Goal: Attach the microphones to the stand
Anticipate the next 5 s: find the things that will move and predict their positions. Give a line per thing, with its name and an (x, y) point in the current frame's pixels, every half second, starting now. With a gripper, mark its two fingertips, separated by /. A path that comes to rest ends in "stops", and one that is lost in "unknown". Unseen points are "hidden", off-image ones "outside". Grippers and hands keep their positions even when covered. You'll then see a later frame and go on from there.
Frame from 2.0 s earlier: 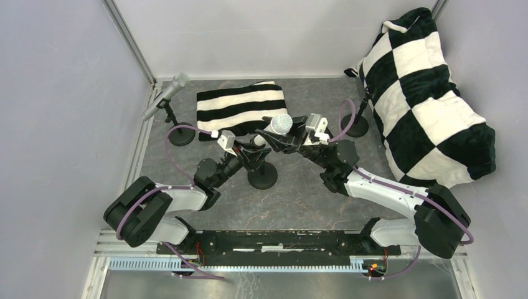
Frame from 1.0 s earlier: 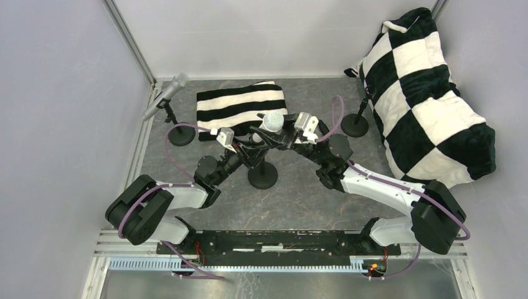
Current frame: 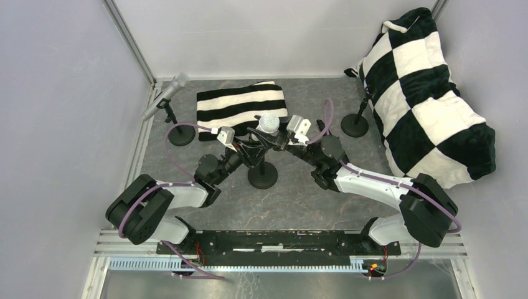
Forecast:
robot's right gripper: (249, 127)/(255, 117) (250, 129)/(256, 119) (248, 129)/(254, 119) (247, 129)/(253, 119) (255, 137)/(262, 125) (268, 152)/(278, 135) (282, 140)/(297, 124) (283, 141)/(296, 121) (267, 139)/(281, 122) stops

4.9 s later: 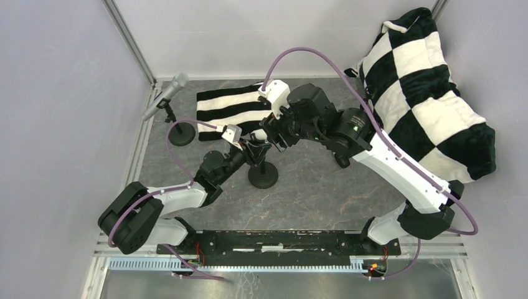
white microphone: (268, 133) (266, 132) (263, 131) (259, 126) (257, 123) (258, 122) (257, 123) hidden hidden hidden (265, 131)
robot's right gripper: (269, 137)/(282, 122) (270, 136)/(281, 124) (267, 134)/(278, 122) (261, 131)/(272, 119) (258, 127)/(269, 115) (257, 123)/(268, 112) (255, 127)/(265, 115) (256, 131)/(266, 120) (256, 133)/(265, 122) (256, 132)/(265, 121) (262, 140)/(274, 126)

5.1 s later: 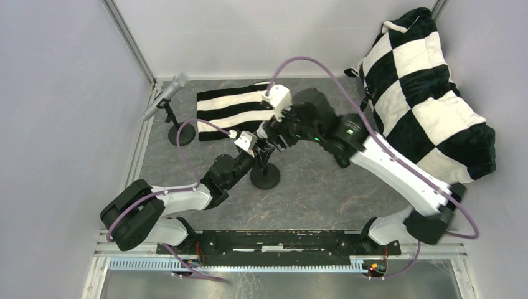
white microphone: (265, 131) (234, 134) (183, 121) (156, 121) (153, 124) (149, 126) stops
black round-base microphone stand: (264, 168) (243, 165) (201, 155) (177, 151) (175, 152) stops
robot's left gripper: (269, 144)/(275, 148) (239, 142)/(245, 143) (188, 134)/(195, 132) (162, 132)/(168, 129) (153, 137)/(174, 125) (165, 151)/(183, 136) (210, 163)/(231, 156) (239, 161)/(260, 161) (236, 158)/(257, 159) (231, 158)/(253, 158) (229, 158)/(251, 158)
robot's right gripper: (268, 139)/(280, 124) (284, 140)/(298, 125) (285, 143)/(299, 128) (285, 144)/(299, 129) (285, 145)/(299, 129) (286, 146)/(299, 131) (299, 139)/(317, 126) (342, 118)/(363, 117) (357, 117)/(376, 120) (354, 109)/(365, 110) (359, 105)/(359, 105)

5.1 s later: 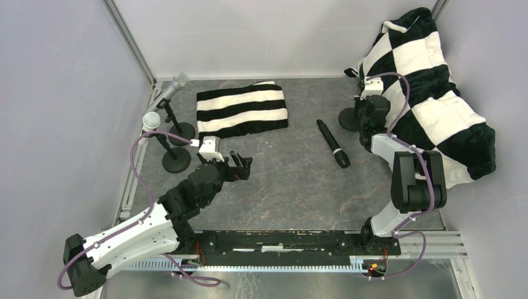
black round-base microphone stand: (354, 111) (308, 107) (270, 145) (261, 154) stops
black microphone: (333, 144) (333, 144) (333, 144) (333, 144) (333, 144) (333, 144) (333, 144) (332, 141) (325, 130) (318, 119) (291, 121)
robot's left gripper: (229, 157)/(250, 157) (225, 155)/(247, 156) (223, 154)/(245, 156) (221, 156)/(243, 158) (222, 157)/(243, 159) (220, 149)/(241, 149) (226, 147)/(246, 149) (228, 148)/(248, 151) (228, 147)/(248, 150) (227, 135)/(248, 138) (225, 122)/(246, 130)
robot's right gripper: (360, 101)/(360, 101) (314, 99)/(314, 99) (271, 138)/(271, 138) (260, 151)/(263, 143) (273, 150)/(280, 138) (321, 137)/(335, 132) (329, 150)/(343, 147) (331, 156)/(345, 153) (332, 159)/(342, 156) (330, 143)/(341, 140) (301, 139)/(309, 128)

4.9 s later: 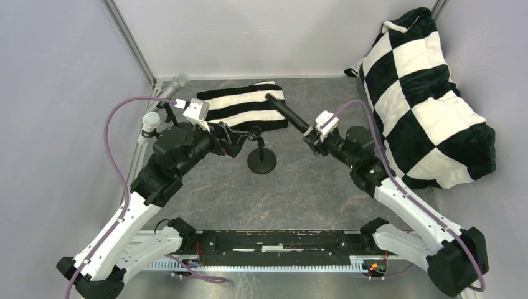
black microphone: (294, 119) (281, 129) (269, 139) (256, 148) (254, 145) (252, 142) (249, 137) (251, 127) (255, 124) stops
robot's left gripper: (227, 126)/(248, 133) (227, 112)/(248, 128) (247, 131)/(261, 151) (253, 140)/(262, 156) (258, 149)/(261, 157) (258, 145)/(262, 153) (250, 138)/(256, 146) (251, 129)/(258, 136) (255, 127)/(261, 135) stops
robot's right gripper: (306, 136)/(315, 127) (288, 146)/(293, 134) (280, 147)/(281, 137) (276, 143)/(275, 135) (273, 140)/(272, 132) (278, 141)/(277, 130) (298, 142)/(313, 126) (281, 133)/(299, 120) (262, 124)/(271, 118) (247, 118)/(256, 113) (243, 118)/(250, 115)

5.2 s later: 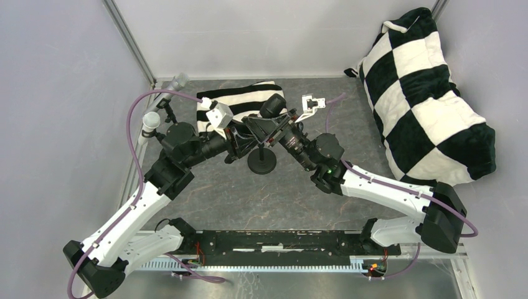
black microphone: (259, 125) (268, 126) (307, 122) (325, 127) (326, 129) (326, 130) (325, 131) stops
robot's left gripper: (259, 129)/(265, 137) (259, 128)/(266, 138) (248, 136)/(264, 149) (241, 143)/(259, 147) (247, 137)/(264, 140) (248, 136)/(262, 132) (256, 131)/(263, 128) (257, 131)/(264, 129) (253, 130)/(266, 130) (256, 133)/(273, 139) (257, 140)/(271, 146)
robot's right gripper: (244, 117)/(249, 115) (246, 117)/(252, 114) (297, 109)/(304, 107) (315, 115)/(324, 113) (314, 120)/(324, 117) (313, 121)/(323, 119) (313, 121)/(323, 119) (313, 122)/(323, 120) stops

